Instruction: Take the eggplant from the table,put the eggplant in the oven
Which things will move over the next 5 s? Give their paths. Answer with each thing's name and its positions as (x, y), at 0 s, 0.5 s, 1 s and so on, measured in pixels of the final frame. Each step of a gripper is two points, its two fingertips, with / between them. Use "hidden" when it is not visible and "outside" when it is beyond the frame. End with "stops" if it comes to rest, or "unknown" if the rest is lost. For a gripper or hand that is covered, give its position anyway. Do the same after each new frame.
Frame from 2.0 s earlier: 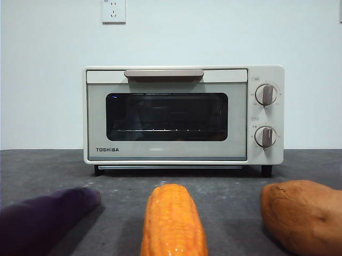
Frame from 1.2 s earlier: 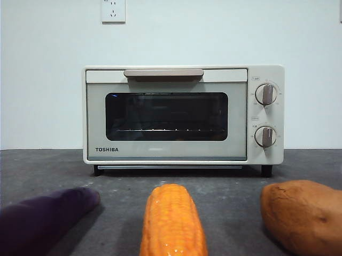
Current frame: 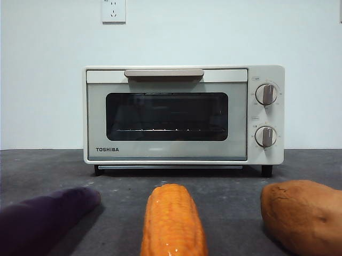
purple eggplant: (43, 222) (43, 222) (43, 222) (43, 222) (43, 222) (43, 222) (49, 217) (127, 100) hidden hidden hidden
left gripper: outside (3, 66)/(4, 64) (4, 67)/(6, 64) (4, 68)/(5, 65) (2, 70)/(4, 67) (2, 69)/(4, 67) (1, 70)/(3, 68) (3, 51)/(5, 49) (36, 32)/(38, 29) (101, 24)/(103, 21) (154, 49)/(156, 46)
right gripper: outside outside (294, 25)/(323, 69) (190, 36)/(231, 82) (53, 84)/(117, 122) (19, 199)/(89, 208) (19, 208)/(67, 201) (63, 113)/(106, 102) outside outside outside

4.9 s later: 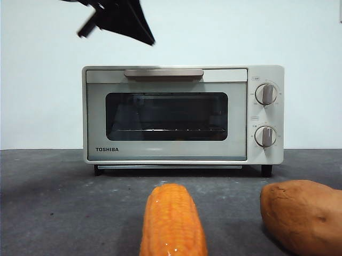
purple eggplant: hidden hidden hidden hidden hidden (278, 19) (181, 84) (189, 118) (189, 120) (191, 122) (191, 122)
oven door with glass window: (167, 115) (167, 115) (165, 118) (163, 169) stops
left gripper: (152, 45)/(154, 42) (161, 70)/(164, 68) (157, 84)/(160, 83) (162, 96)/(167, 94) (146, 98)/(152, 96) (69, 84)/(72, 81) (5, 116)/(8, 112) (10, 114)/(14, 110) stops
right gripper: outside outside outside outside outside outside (150, 88)/(153, 79) (162, 124)/(159, 114) (162, 125)/(156, 115) (159, 124)/(150, 115) (136, 86)/(130, 75)

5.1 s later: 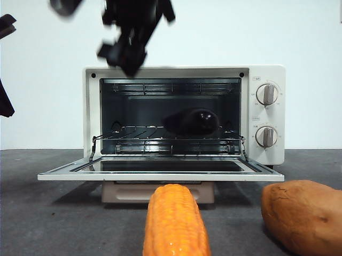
purple eggplant: (191, 122) (191, 122) (191, 122) (192, 121) (191, 114) (188, 117) stops
oven door with glass window: (162, 170) (162, 170) (162, 170) (163, 168) (166, 123) (168, 115) stops
left gripper: (10, 116)/(13, 113) (24, 171)/(29, 167) (47, 198)/(51, 194) (56, 193)/(60, 188) (78, 111)/(79, 109) (66, 41)/(67, 39) (44, 21)/(46, 19) outside outside outside outside

